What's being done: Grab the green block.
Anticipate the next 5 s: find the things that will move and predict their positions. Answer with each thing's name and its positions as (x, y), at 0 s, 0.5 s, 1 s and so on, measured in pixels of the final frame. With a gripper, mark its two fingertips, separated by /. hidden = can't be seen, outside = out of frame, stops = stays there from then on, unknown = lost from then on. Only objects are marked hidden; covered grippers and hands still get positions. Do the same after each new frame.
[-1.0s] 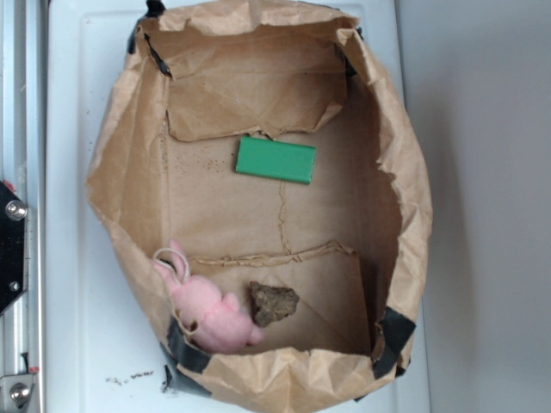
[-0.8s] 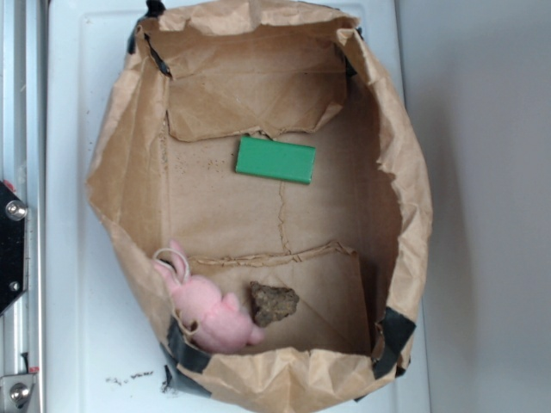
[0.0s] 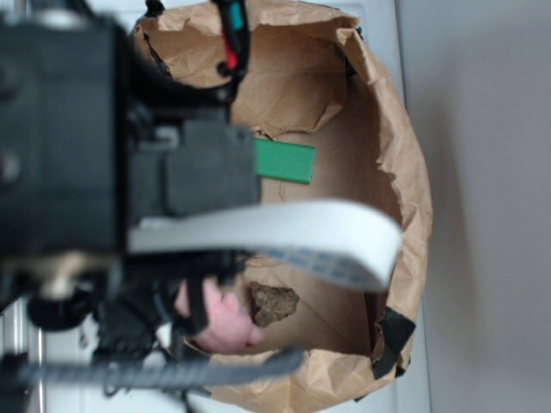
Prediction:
black robot gripper: (159, 331)/(168, 194) (206, 243)/(220, 122) (220, 220)/(232, 103) (224, 218)/(235, 104) (240, 213)/(250, 107) (274, 204)/(284, 111) (293, 208)/(304, 116) (301, 219)/(311, 126) (300, 219)/(308, 126) (302, 203)/(305, 130) (294, 192)/(294, 137)

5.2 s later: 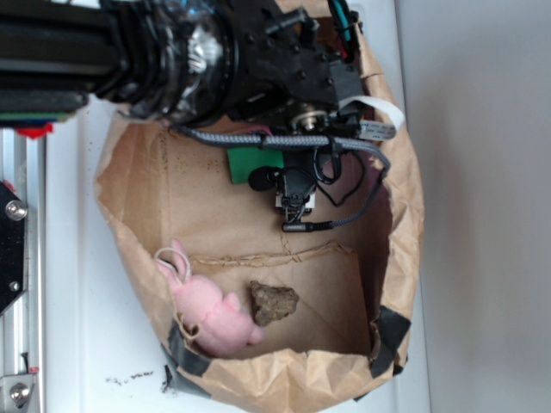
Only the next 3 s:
green block: (267, 163) (268, 163) (269, 160) (278, 162) (292, 166) (275, 152) (244, 134)
black robot gripper: (291, 188)/(289, 140) (292, 182)/(289, 142) (294, 178)/(290, 139) (307, 180)/(302, 139) (325, 185)/(319, 140) (314, 175)/(306, 121) (289, 160)/(280, 98)

